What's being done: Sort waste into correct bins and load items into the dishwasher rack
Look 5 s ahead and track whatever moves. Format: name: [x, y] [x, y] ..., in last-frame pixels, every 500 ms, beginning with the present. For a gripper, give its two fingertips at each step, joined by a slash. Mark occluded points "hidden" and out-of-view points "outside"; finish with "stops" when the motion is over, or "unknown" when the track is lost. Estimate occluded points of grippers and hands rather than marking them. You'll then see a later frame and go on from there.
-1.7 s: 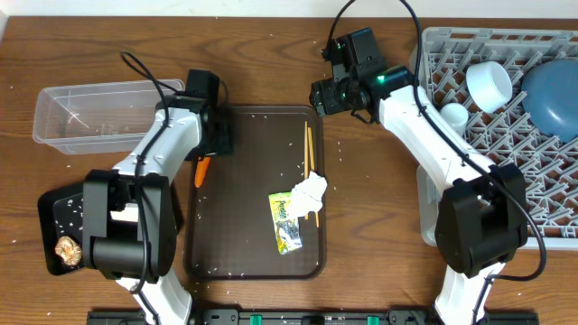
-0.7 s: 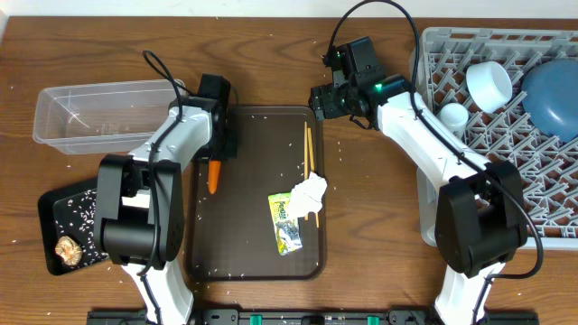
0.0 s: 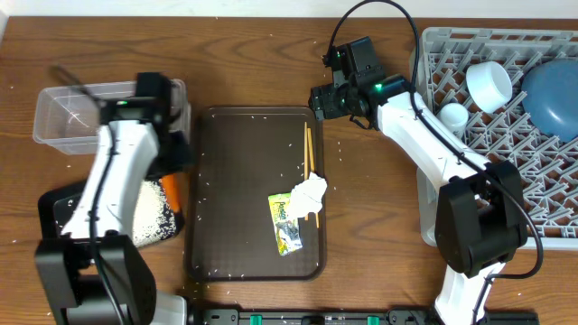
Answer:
orange carrot: [168, 182] [141, 211] [125, 229] stops
crumpled white napkin: [307, 194] [307, 194] [307, 194] [307, 194] [307, 194] [307, 194] [310, 198] [265, 181] [208, 159] [158, 154] [138, 122]
yellow-green snack wrapper: [285, 223] [285, 223] [285, 223] [285, 223] [285, 223] [285, 223] [277, 223] [239, 211] [193, 195] [160, 192] [150, 166]
robot's left gripper: [162, 171]/[169, 169] [111, 221]/[116, 216] [98, 236]/[124, 204] [141, 177]/[179, 157] [247, 184]/[285, 195] [268, 204]/[303, 221] [276, 205]/[282, 209] [253, 199]/[254, 200] [182, 173]/[183, 172] [131, 187]/[131, 186] [130, 146]/[131, 145]
robot's right gripper: [312, 103]/[342, 97] [312, 104]/[343, 98] [312, 104]/[342, 97] [311, 102]/[342, 95] [314, 105]/[346, 98] [314, 106]/[346, 100] [322, 104]/[354, 98] stops

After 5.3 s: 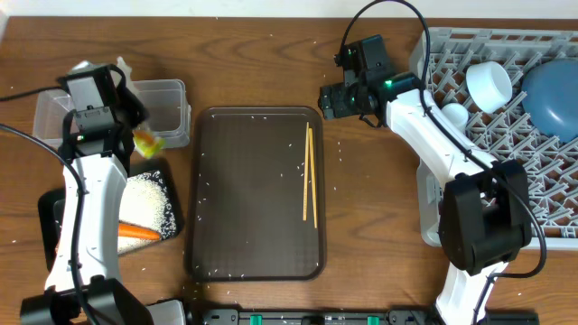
crumpled white napkin: [125, 83] [144, 103] [152, 111] stops
yellow-green snack wrapper: [142, 139] hidden [117, 122] stops
wooden chopstick: [305, 171] [305, 171] [305, 171] [305, 171] [305, 171] [306, 171] [320, 174] [334, 176] [338, 162] [337, 141] [376, 111]
wooden chopstick: [313, 177] [313, 177] [313, 177] [313, 177] [313, 177] [316, 178] [331, 182] [346, 184] [348, 182] [345, 179] [314, 190]
dark brown serving tray: [256, 192] [256, 192] [256, 192] [256, 192] [256, 192] [257, 192] [270, 193] [284, 192] stops
robot's left gripper: [115, 103]/[115, 102] [106, 102]/[138, 80] [149, 84]/[195, 74] [169, 128]/[213, 115] [165, 136]/[207, 119] stops
robot's right gripper: [321, 102]/[354, 97] [321, 103]/[354, 97] [322, 102]/[354, 96] [302, 124]/[329, 120] [280, 165]/[303, 161] [288, 168]/[311, 167] [319, 164]/[341, 163] [338, 156]/[347, 155] [332, 153]/[332, 153] [329, 121]/[329, 121] [421, 93]/[421, 93]

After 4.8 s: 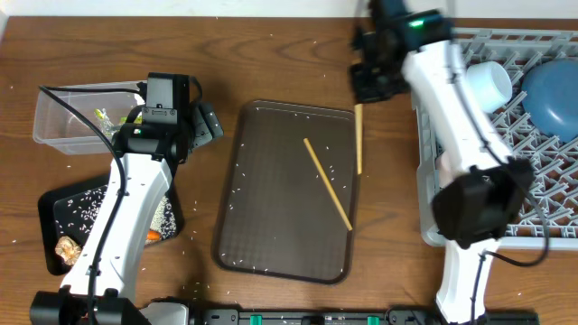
wooden chopstick: [358, 116] [404, 104] [321, 87] [318, 88] [318, 88] [318, 88] [318, 88] [326, 88] [336, 87] [347, 86] [392, 83]
wooden chopstick: [328, 184] [294, 198] [275, 204] [274, 206] [274, 206] [274, 206] [274, 206] [272, 207] [271, 209] stops
robot's right gripper: [364, 97]/[364, 97] [491, 108]/[491, 108] [472, 93]/[480, 94] [329, 64]/[361, 50] [314, 99]/[333, 86] [312, 96]/[328, 86] [317, 95]/[330, 86] [321, 94]/[322, 93] [323, 95]/[323, 95] [342, 85]/[342, 85] [385, 55]/[385, 55]

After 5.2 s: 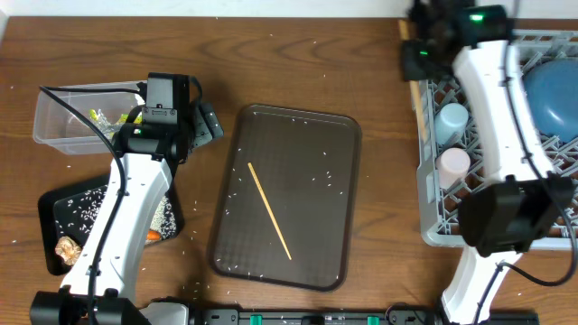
wooden chopstick: [414, 81] [484, 117] [479, 158] [469, 175] stops
wooden chopstick: [269, 211] [269, 211] [269, 211] [269, 211] [269, 211] [269, 211] [269, 211] [274, 208] [284, 201] [296, 172] [389, 115]
robot's right gripper: [420, 72]/[420, 72] [498, 108]/[498, 108] [493, 108]/[515, 112] [380, 93]/[400, 88] [254, 165]/[269, 150] [252, 190]/[267, 181] [255, 192]/[268, 185] [258, 195]/[270, 189] [276, 182]/[276, 182] [290, 150]/[290, 150] [397, 91]/[397, 91]

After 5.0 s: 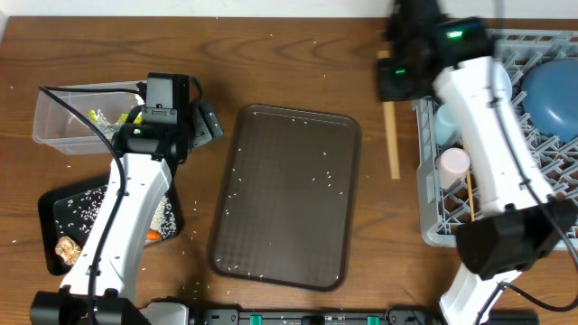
wooden chopstick: [389, 115] [489, 131] [497, 137] hidden hidden hidden hidden hidden hidden hidden hidden
robot's right gripper: [397, 91]/[397, 91] [498, 100]/[498, 100] [501, 105]/[501, 105] [480, 113]/[505, 116] [429, 105]/[468, 105] [435, 143]/[500, 127] [446, 127]/[513, 113] [420, 171]/[471, 163] [406, 195]/[453, 185] [410, 192]/[460, 182] [410, 192]/[459, 182]

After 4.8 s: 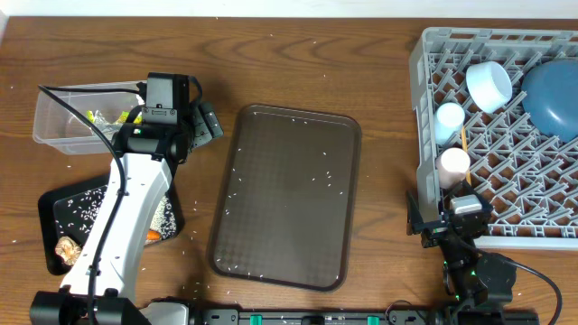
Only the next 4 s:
robot's left gripper: [164, 136]/[207, 119] [161, 138]/[204, 120] [148, 139]/[191, 120] [145, 183]/[187, 170] [144, 192]/[188, 181] stops

